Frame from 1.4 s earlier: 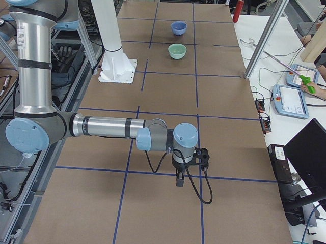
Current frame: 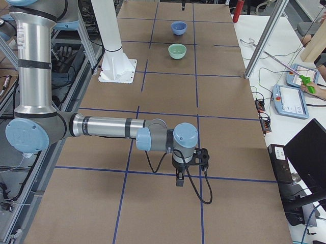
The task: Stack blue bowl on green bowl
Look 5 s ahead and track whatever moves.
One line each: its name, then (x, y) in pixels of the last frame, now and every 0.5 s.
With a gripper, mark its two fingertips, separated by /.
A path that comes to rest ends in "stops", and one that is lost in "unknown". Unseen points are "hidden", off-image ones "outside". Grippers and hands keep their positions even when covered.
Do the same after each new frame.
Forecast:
blue bowl: (179, 28) (179, 28) (178, 28) (176, 28) (174, 22) (176, 18) (178, 13) (178, 18) (177, 30) (177, 42) (177, 45)
left gripper: (183, 11)/(183, 9) (179, 21)/(179, 19) (177, 24)/(177, 23) (176, 24)/(176, 23) (174, 19)/(174, 18) (176, 14)/(176, 13) (177, 9)/(177, 8) (177, 14)/(177, 13) (176, 27)/(176, 25) (176, 38)/(176, 36) (176, 40)/(176, 38)

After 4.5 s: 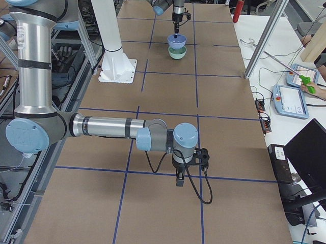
blue bowl: (177, 42) (177, 45) (177, 46) stops
left gripper: (176, 38)/(176, 36) (176, 40)/(176, 38) (179, 35)/(179, 33) (185, 25)/(185, 23) (190, 17)/(190, 15) outside outside outside outside outside outside

